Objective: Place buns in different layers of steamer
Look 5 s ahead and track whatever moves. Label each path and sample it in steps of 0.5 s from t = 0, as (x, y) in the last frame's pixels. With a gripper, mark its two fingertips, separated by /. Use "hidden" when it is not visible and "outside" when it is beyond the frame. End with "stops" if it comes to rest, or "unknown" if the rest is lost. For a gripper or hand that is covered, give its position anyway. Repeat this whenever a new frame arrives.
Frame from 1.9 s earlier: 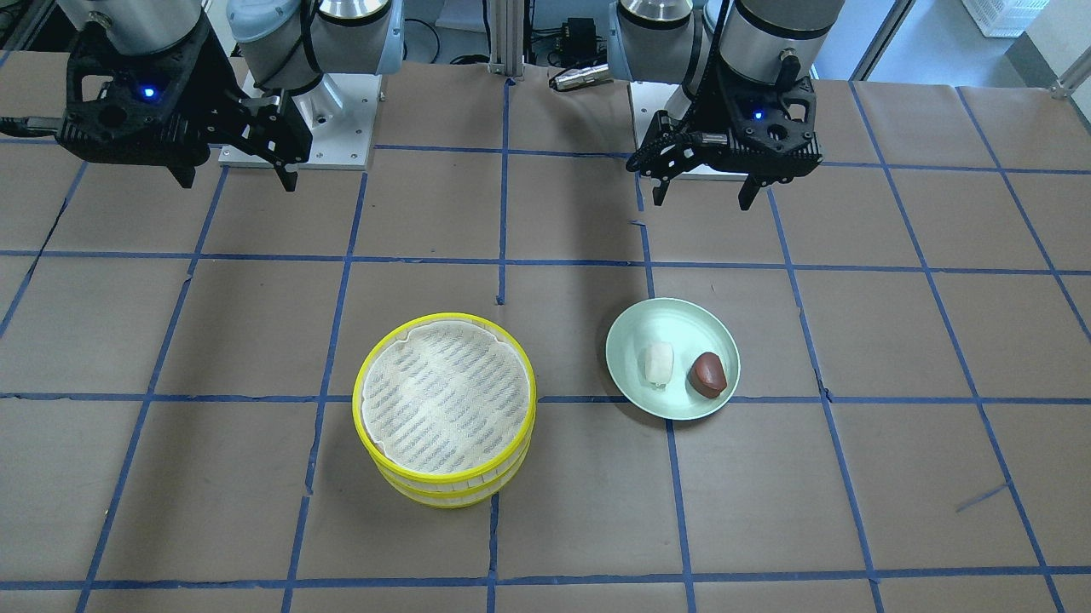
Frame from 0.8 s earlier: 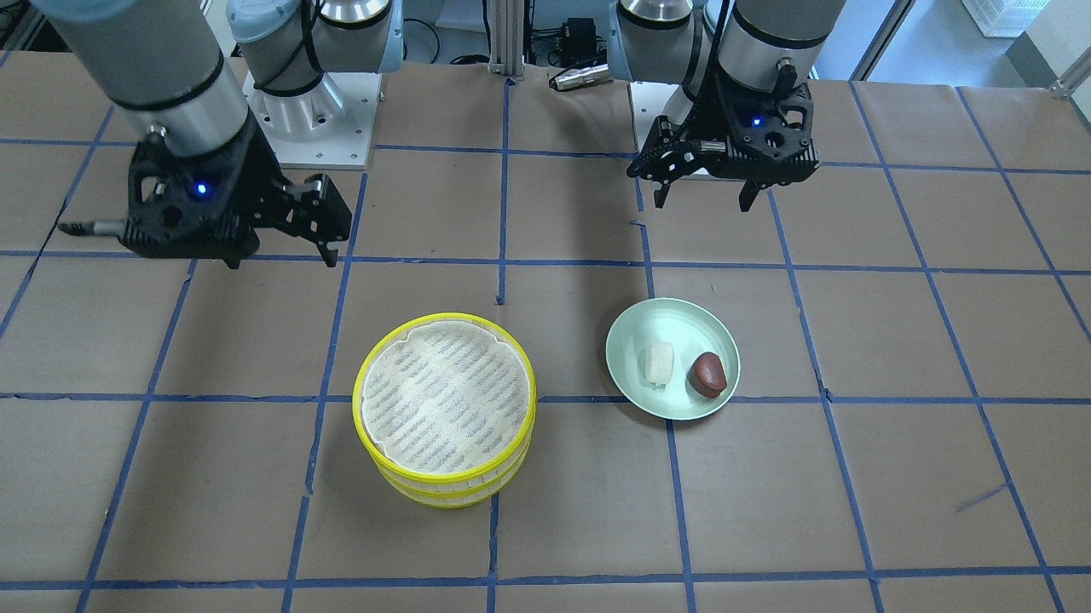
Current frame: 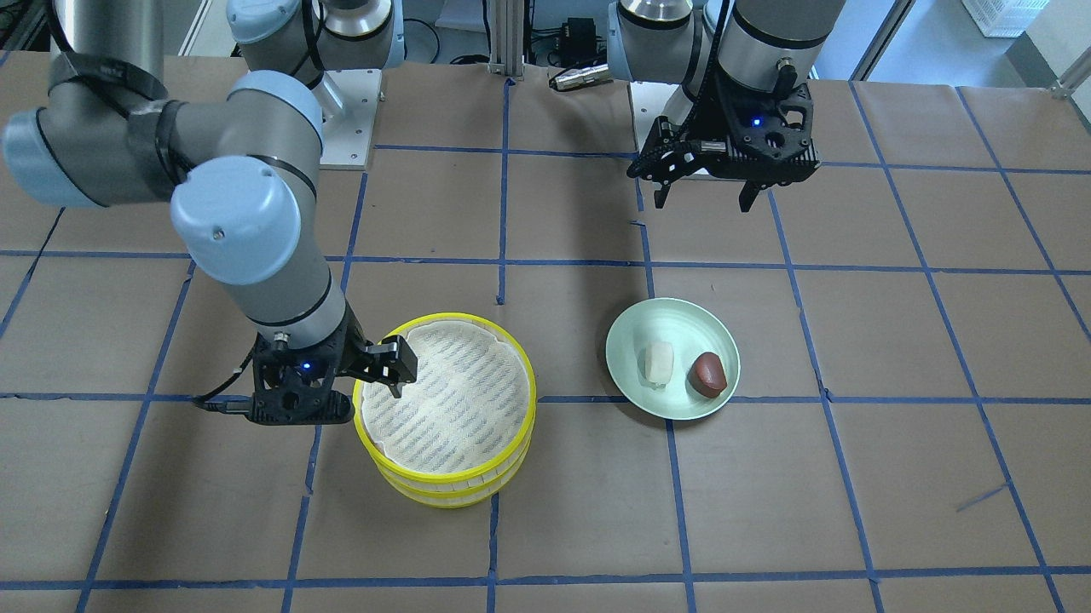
yellow-rimmed steamer layer with cloth liner: (445, 402) (447, 402) (449, 402) (452, 402) (393, 386) (330, 370) (220, 358) (109, 345) (98, 345) (107, 348) (138, 359)
robot's left gripper: (737, 207)/(660, 204) (737, 207)/(660, 204) (737, 206)/(659, 202) (736, 212)/(659, 208) (728, 224)/(653, 222) (717, 281)/(645, 282) (698, 338)/(633, 340) (702, 348)/(640, 350) (697, 354)/(638, 356) (685, 357)/(637, 359) (657, 359)/(650, 359)
robot's right gripper: (395, 389)/(321, 392) (404, 403)/(338, 405) (400, 404)/(345, 405) (378, 407)/(362, 407) (360, 399)/(354, 399) (253, 368)/(246, 368) (69, 355)/(62, 355) (10, 353)/(3, 354) (4, 355)/outside (18, 357)/(11, 358) (78, 373)/(71, 373)

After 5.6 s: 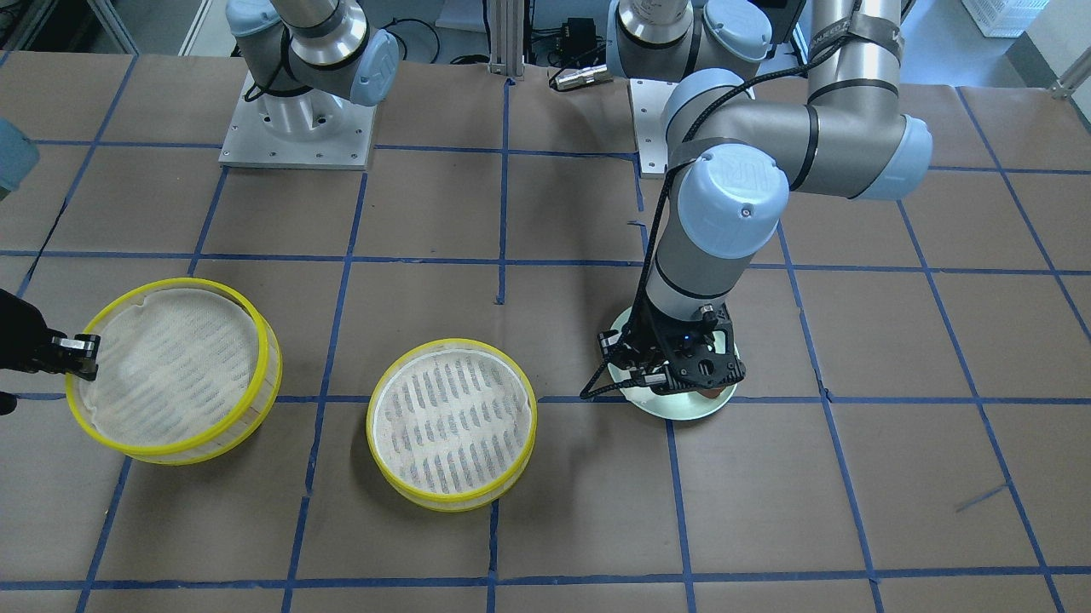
yellow-rimmed steamer layer with cloth liner: (176, 371) (176, 371) (176, 371) (176, 371) (177, 371) (208, 373) (293, 380) (379, 386) (440, 391) (450, 394) (452, 395)
robot's left gripper: (642, 372)/(636, 373) (562, 375)/(556, 376) (479, 393)/(473, 394) (482, 387)/(438, 397) (496, 379)/(430, 393) (587, 399)/(519, 400) (667, 382)/(602, 379) (699, 359)/(637, 357) (714, 357)/(652, 358) (722, 362)/(661, 363) (724, 363)/(667, 366)
robot's right gripper: (97, 375)/(91, 375) (98, 375)/(91, 375) (99, 374)/(92, 374) (99, 374)/(93, 374) (100, 374)/(94, 374) (112, 367)/(106, 367) (211, 353)/(204, 352) (319, 351)/(313, 349) (364, 368)/(359, 367) (374, 370)/(368, 369) (376, 374)/(370, 372)

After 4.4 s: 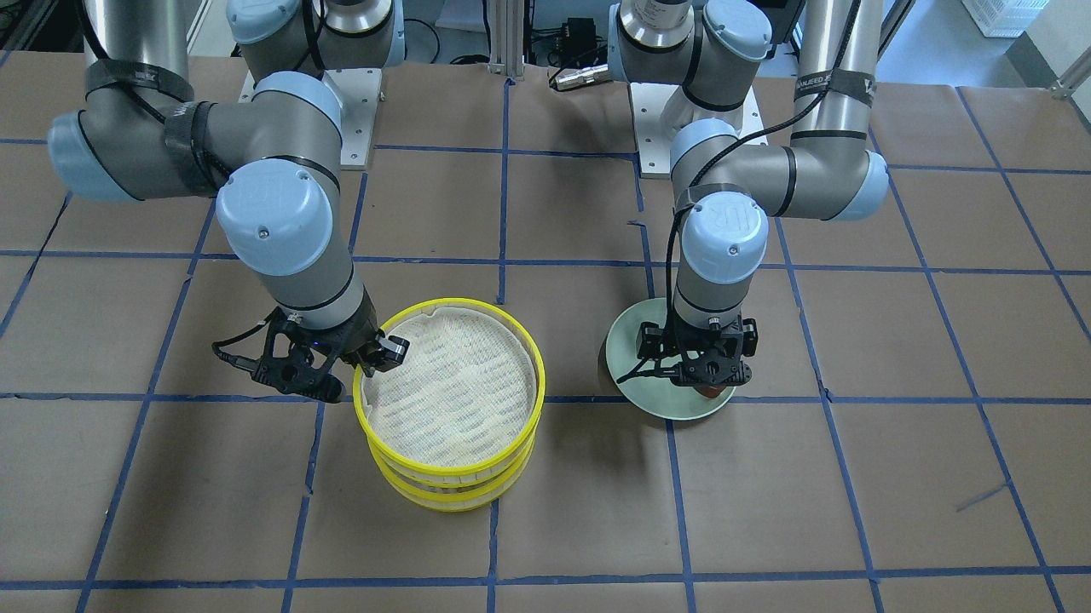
brown bun: (707, 375) hidden hidden (711, 388) (723, 384) (694, 376) (661, 368) (627, 360) (562, 364) (493, 368) (452, 372)
robot's left gripper: (720, 361)/(659, 362) (726, 363)/(666, 365) (710, 364)/(679, 367) (704, 377)/(700, 377) (719, 367)/(715, 368) (702, 363)/(699, 364) (665, 352)/(662, 353) (624, 343)/(621, 344) (548, 344)/(545, 345) (482, 352)/(472, 355) (493, 331)/(432, 354)
robot's right gripper: (372, 369)/(367, 368) (376, 371)/(370, 369) (375, 379)/(369, 377) (375, 380)/(369, 379) (375, 380)/(370, 378) (374, 384)/(369, 382) (376, 385)/(367, 382) (377, 388)/(357, 382) (324, 356)/(247, 342) (280, 222)/(191, 214) (295, 187)/(205, 190)

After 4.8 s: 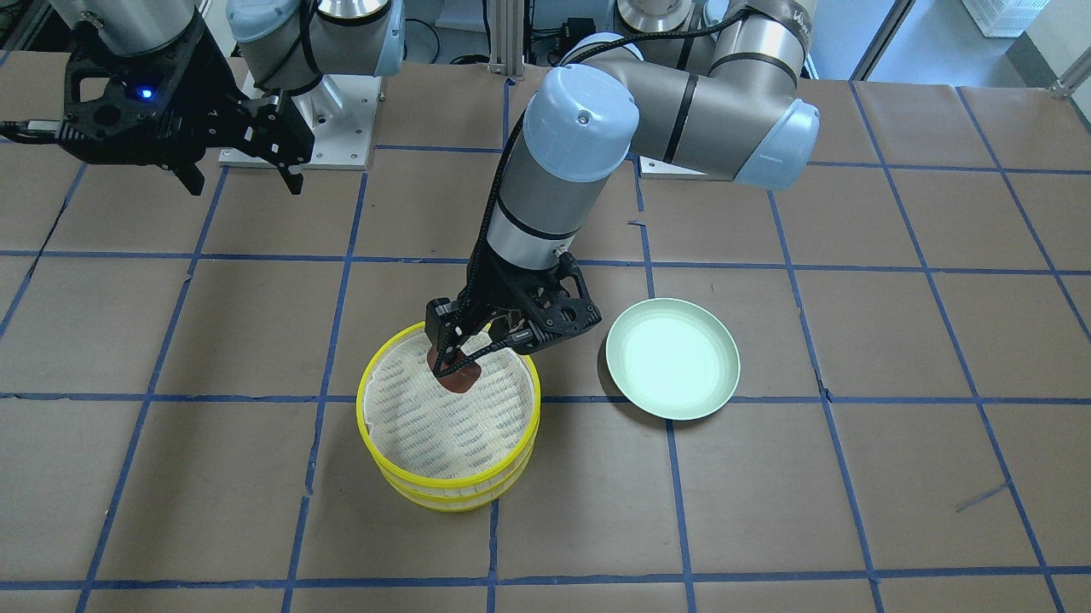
robot's left gripper: (491, 341)/(449, 357) (490, 334)/(426, 357) (520, 353)/(445, 351) (659, 338)/(584, 325) (740, 235)/(664, 230) (746, 206)/(670, 202) (746, 204)/(669, 200) (758, 192)/(681, 192) (763, 196)/(686, 197) (764, 197)/(687, 198) (768, 205)/(692, 204)

